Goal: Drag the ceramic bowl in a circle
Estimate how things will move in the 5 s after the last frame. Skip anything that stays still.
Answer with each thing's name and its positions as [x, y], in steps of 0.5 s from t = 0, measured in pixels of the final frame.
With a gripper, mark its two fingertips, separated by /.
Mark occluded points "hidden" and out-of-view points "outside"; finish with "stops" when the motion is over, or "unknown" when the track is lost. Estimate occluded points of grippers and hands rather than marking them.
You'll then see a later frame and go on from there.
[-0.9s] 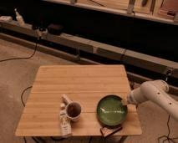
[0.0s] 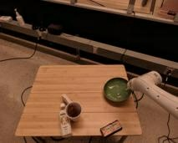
green ceramic bowl: [117, 90] [110, 93] [103, 96] [100, 99] [113, 100] [123, 96] [120, 88] [104, 91] [102, 99] [112, 98] [122, 93]
robot's right gripper: [132, 88]/[130, 88] [122, 84]/[120, 84] [112, 88]/[110, 88] [111, 94]/[109, 94] [123, 96]/[121, 97] [138, 93]/[136, 93] [134, 85]/[132, 85] [117, 86]/[115, 86] [111, 94]/[110, 94] [127, 96]/[125, 96] [135, 90]/[133, 91]

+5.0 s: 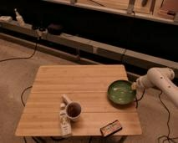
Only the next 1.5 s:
green ceramic bowl: [122, 93] [116, 83] [99, 87] [93, 98]
robot's right gripper: [135, 90]/[133, 91] [130, 81]/[128, 81] [111, 82]/[109, 82] [103, 93]/[102, 93]

